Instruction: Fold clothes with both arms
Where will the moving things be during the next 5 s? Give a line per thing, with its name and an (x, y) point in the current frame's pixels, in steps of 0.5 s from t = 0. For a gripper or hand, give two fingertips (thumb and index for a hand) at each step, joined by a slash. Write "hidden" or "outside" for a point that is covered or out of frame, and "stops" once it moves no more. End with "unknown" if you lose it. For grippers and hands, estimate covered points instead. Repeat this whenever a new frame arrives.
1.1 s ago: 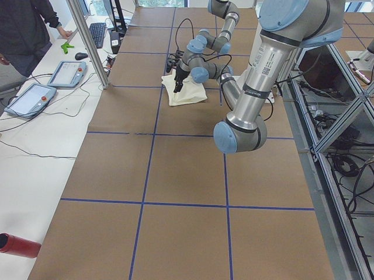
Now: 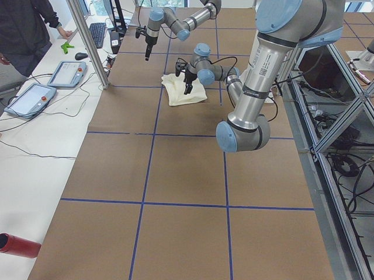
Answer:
green-handled reacher tool: (68, 43) (68, 43) (68, 43) (68, 43) (67, 42) (66, 40) (63, 38) stops
hand on the right: (72, 32)/(70, 38) (73, 32)/(69, 38) (73, 32)/(69, 38) (74, 31)/(69, 38) (74, 31)/(72, 36) (71, 31)/(70, 36) (68, 32)/(66, 37) (64, 32)/(62, 38) (66, 29)/(64, 37) stops
robot's left gripper: (185, 94)/(184, 83) (194, 91)/(194, 79) (180, 94)/(184, 83) (157, 114)/(166, 104) (155, 156)/(165, 141) (164, 190)/(174, 172) (167, 198)/(176, 179) (169, 201)/(178, 182) (175, 203)/(183, 182) (178, 202)/(186, 182) (178, 200)/(186, 179)
robot's right gripper: (147, 61)/(150, 54) (147, 47)/(148, 41) (155, 26)/(153, 20) (167, 13)/(165, 8) (181, 12)/(180, 7) (188, 11)/(188, 6) (192, 11)/(192, 6) stops

